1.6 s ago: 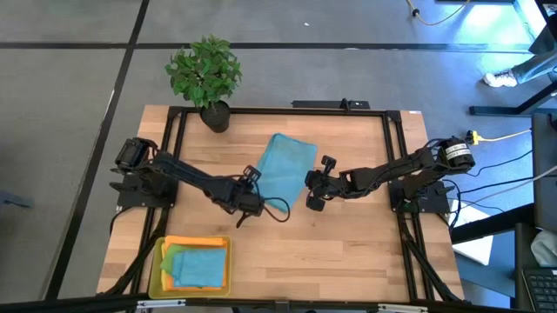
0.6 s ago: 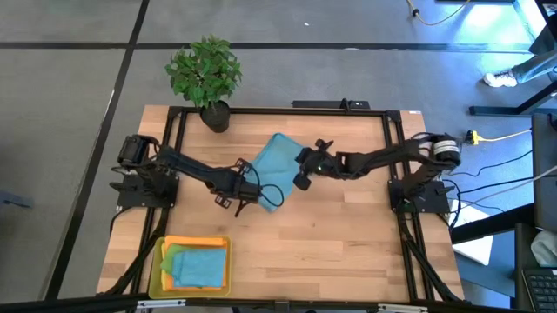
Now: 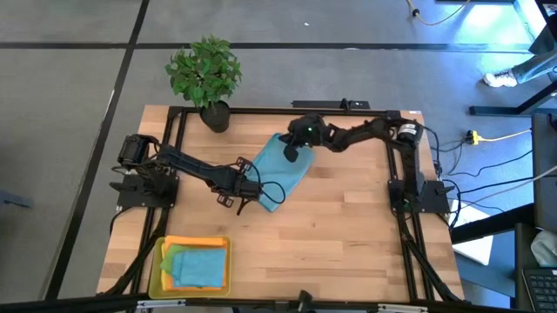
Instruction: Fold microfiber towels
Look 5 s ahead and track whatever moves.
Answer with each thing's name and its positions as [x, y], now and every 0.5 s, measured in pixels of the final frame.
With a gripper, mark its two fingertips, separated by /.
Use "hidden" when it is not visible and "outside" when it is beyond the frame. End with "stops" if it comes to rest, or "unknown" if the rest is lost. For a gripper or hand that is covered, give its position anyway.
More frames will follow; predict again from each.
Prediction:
robot's left gripper: [240, 179]/[240, 179] [239, 182]/[239, 182] [239, 182]/[239, 182] [239, 182]/[239, 182] [239, 180]/[239, 180] [240, 169]/[238, 175] [242, 173]/[240, 179] [255, 192]/[253, 199] [257, 201]/[255, 209] stops
robot's right gripper: [279, 139]/[279, 139] [280, 137]/[280, 137] [291, 138]/[291, 137] [292, 147]/[292, 147] [301, 142]/[301, 142] [301, 143]/[301, 142] [291, 154]/[291, 154] [278, 197]/[278, 196] [276, 208]/[274, 197] [275, 208]/[273, 195] [272, 205]/[270, 193]

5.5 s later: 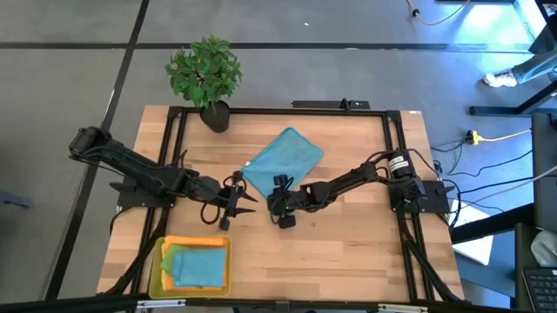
blue microfiber towel: [281, 164] [284, 163] [285, 163] [286, 163] [286, 163] [286, 163] [286, 163] [286, 168] [286, 193] [279, 197] [281, 189]
robot's left gripper: [258, 203]/[256, 210] [255, 204]/[253, 211] [255, 195]/[254, 203] [255, 188]/[252, 200] [253, 181]/[252, 193] [253, 182]/[251, 192] [254, 187]/[252, 193] [254, 188]/[254, 189] [257, 217]/[257, 217] [257, 212]/[257, 212] [264, 177]/[264, 177]
robot's right gripper: [272, 202]/[271, 195] [276, 200]/[276, 199] [277, 195]/[277, 194] [277, 185]/[277, 185] [278, 181]/[278, 181] [278, 180]/[278, 180] [278, 180]/[278, 180] [283, 186]/[283, 186] [296, 229]/[296, 228] [300, 207]/[300, 207] [303, 176]/[303, 176]

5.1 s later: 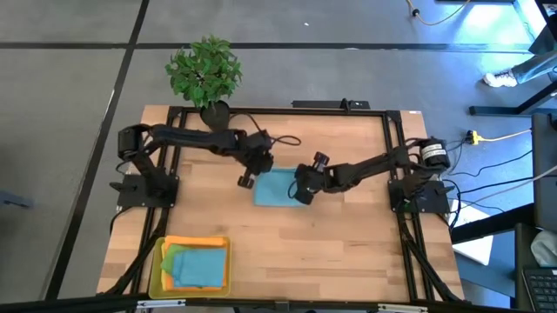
robot's left gripper: [264, 173]/[264, 173] [263, 167]/[262, 170] [265, 161]/[264, 167] [270, 187]/[268, 193] [270, 185]/[268, 191] [272, 186]/[271, 192] [277, 193]/[275, 199] [271, 194]/[270, 200] [269, 195]/[265, 205] [270, 189]/[267, 203] [269, 189]/[267, 201]
robot's right gripper: [302, 174]/[302, 173] [303, 166]/[304, 166] [304, 161]/[309, 153] [306, 184]/[309, 176] [307, 180]/[311, 173] [307, 177]/[311, 170] [306, 171]/[311, 164] [308, 181]/[311, 173] [308, 188]/[311, 180] stops

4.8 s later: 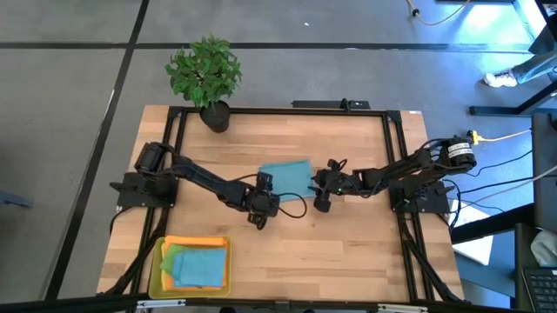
blue microfiber towel: [286, 182] [286, 182] [286, 182] [282, 184] [279, 197] [278, 207] [277, 205] [277, 201] [276, 199] [275, 199] [254, 208]
robot's left gripper: [269, 189]/[266, 201] [268, 194]/[267, 201] [267, 199]/[267, 199] [265, 201]/[265, 201] [258, 204]/[258, 204] [256, 202]/[256, 202] [254, 201]/[254, 201] [254, 201]/[254, 201] [254, 202]/[254, 202] [252, 204]/[252, 204] [236, 203]/[236, 203]
robot's right gripper: [308, 188]/[311, 180] [307, 199]/[308, 190] [309, 208]/[308, 195] [309, 206]/[307, 192] [300, 206]/[301, 192] [283, 227]/[285, 210] [280, 225]/[283, 210] [286, 224]/[289, 214] [286, 220]/[288, 210] [286, 218]/[289, 207] [279, 217]/[279, 217]

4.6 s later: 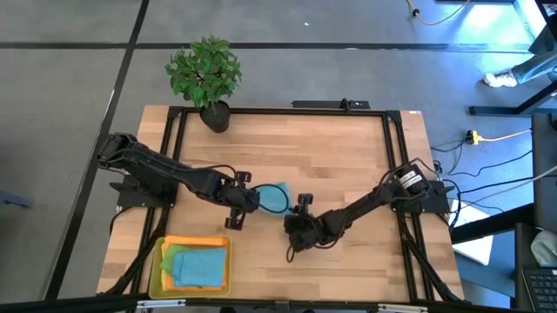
blue microfiber towel: [274, 199] [249, 211] [227, 221] [212, 225] [202, 228] [198, 225] [199, 217] [210, 218] [219, 221] [222, 222] [225, 222]
robot's left gripper: [251, 204]/[251, 204] [230, 205]/[230, 205] [196, 217]/[196, 217] [180, 228]/[180, 228] [171, 222]/[171, 222] [170, 213]/[170, 213] [171, 203]/[171, 203] [157, 212]/[157, 212] [161, 226]/[161, 226] [189, 206]/[189, 215] [205, 204]/[203, 219]
robot's right gripper: [288, 216]/[289, 209] [272, 220]/[272, 220] [250, 223]/[250, 222] [235, 225]/[235, 224] [230, 224]/[230, 224] [225, 220]/[225, 219] [223, 211]/[223, 210] [225, 221]/[225, 221] [226, 231]/[226, 231] [229, 229]/[229, 228] [232, 231]/[232, 230]

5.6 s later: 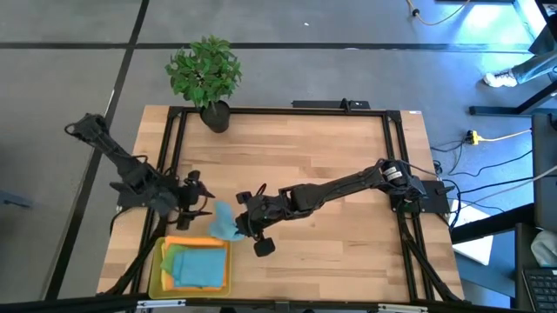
blue microfiber towel: [225, 223] [225, 223] [225, 224] [210, 217] [199, 227] [198, 244] [200, 256] [201, 261] stops
robot's left gripper: [215, 199]/[212, 213] [223, 203]/[219, 217] [218, 208]/[218, 209] [188, 199]/[188, 199] [166, 225]/[166, 225] [162, 255]/[162, 255] [152, 274]/[152, 274] [164, 270]/[163, 275] [197, 253]/[197, 259] [202, 261]/[201, 265] [203, 256]/[202, 260]
robot's right gripper: [234, 233]/[233, 233] [234, 233]/[234, 233] [235, 233]/[235, 233] [226, 222]/[226, 221] [222, 226]/[222, 225] [224, 248]/[223, 247] [227, 266]/[226, 265] [231, 278]/[225, 266] [236, 269]/[229, 256] [238, 268]/[234, 258] [243, 267]/[238, 256]

